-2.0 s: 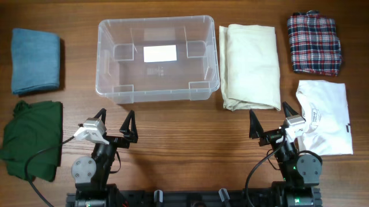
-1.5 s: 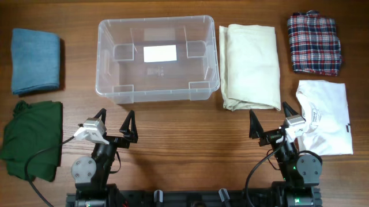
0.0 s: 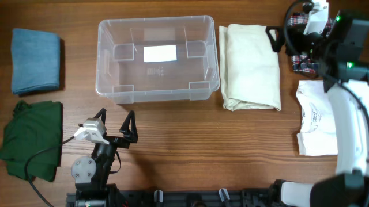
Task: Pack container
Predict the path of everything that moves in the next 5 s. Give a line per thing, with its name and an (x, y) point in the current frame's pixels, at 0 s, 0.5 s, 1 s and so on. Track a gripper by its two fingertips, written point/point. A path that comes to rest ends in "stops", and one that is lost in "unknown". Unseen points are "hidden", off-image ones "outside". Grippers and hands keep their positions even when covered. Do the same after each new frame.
cream folded cloth: (250, 67) (250, 67) (250, 67) (248, 67) (249, 63) (257, 54) (266, 44) (242, 33) (177, 35) (148, 49) (151, 49)
robot's right gripper: (268, 30)/(295, 27) (274, 52)/(292, 53) (265, 69)/(280, 69) (264, 66)/(276, 64) (244, 63)/(247, 61) (253, 64)/(254, 64) (282, 31)/(283, 30) (251, 24)/(252, 22) (181, 27)/(181, 25) (150, 44)/(150, 42) (154, 39)/(153, 38)

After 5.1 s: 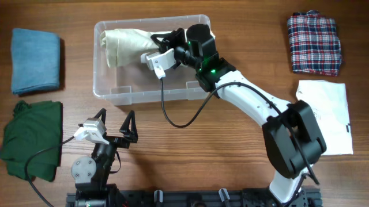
cream folded cloth: (153, 48) (153, 53) (151, 57) (154, 64) (157, 69) stops
robot's right gripper: (153, 38)/(153, 37) (152, 43)/(152, 42) (153, 54)/(146, 32) (149, 57)/(148, 29) (150, 65)/(166, 33) (183, 63)/(209, 43) outside/(338, 2) (337, 26)/(362, 38) (344, 48)/(363, 63) (331, 49)/(346, 63) (326, 44)/(338, 57)

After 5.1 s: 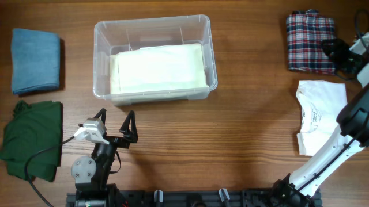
plaid folded cloth: (311, 43) (301, 39) (299, 34) (298, 24) (240, 22) (187, 32) (133, 43) (122, 53) (126, 56) (131, 59) (135, 61)
robot's right gripper: (321, 43)/(331, 54) (307, 46)/(308, 48) (312, 40)/(313, 42) (307, 14)/(309, 16) outside (144, 23)/(147, 21) (123, 35)/(125, 34) (119, 50)/(121, 48) (127, 57)/(130, 56) (134, 67)/(153, 62) (160, 51)/(174, 47)

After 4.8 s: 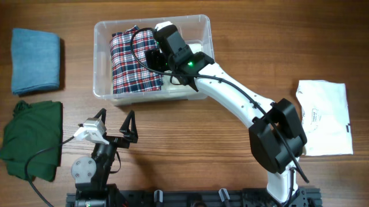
white folded shirt: (325, 118) (325, 118) (325, 118) (325, 118) (325, 118) (325, 118) (325, 118) (325, 118) (326, 117) (322, 98) (308, 87)
robot's right gripper: (148, 56)/(171, 49) (166, 53)/(170, 52) (151, 62)/(154, 61) (161, 55)/(187, 47) (282, 29)/(314, 44) (334, 84)/(353, 112) (318, 105)/(334, 131) (317, 103)/(331, 128) (315, 106)/(328, 131) (315, 89)/(329, 112) (291, 78)/(306, 98)

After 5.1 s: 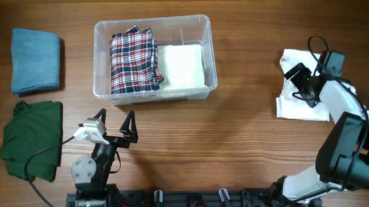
white folded shirt: (304, 85) (304, 85) (304, 85) (304, 85) (303, 85) (299, 83) (291, 83) (280, 83) (266, 83) (254, 82) (253, 82)
robot's right gripper: (290, 74)/(306, 94) (323, 60)/(341, 79) (317, 81)/(332, 98) (318, 88)/(333, 105) (317, 81)/(334, 94) (301, 73)/(318, 82) (302, 73)/(313, 85) (290, 75)/(299, 84) (280, 80)/(287, 85) (267, 77)/(274, 80) (267, 75)/(273, 77)

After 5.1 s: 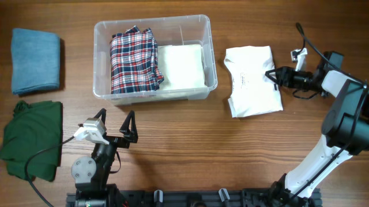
white folded shirt: (253, 82) (253, 82) (252, 82) (250, 81) (257, 72) (263, 64) (252, 51) (216, 32) (166, 23) (125, 30) (110, 35)
robot's right gripper: (266, 75)/(272, 76) (266, 73)/(273, 73) (270, 73)/(270, 73) (261, 76)/(261, 76) (271, 65)/(271, 65) (267, 50)/(267, 50) (265, 29)/(265, 29) outside outside (116, 1)/(116, 1) (104, 1)/(105, 1)

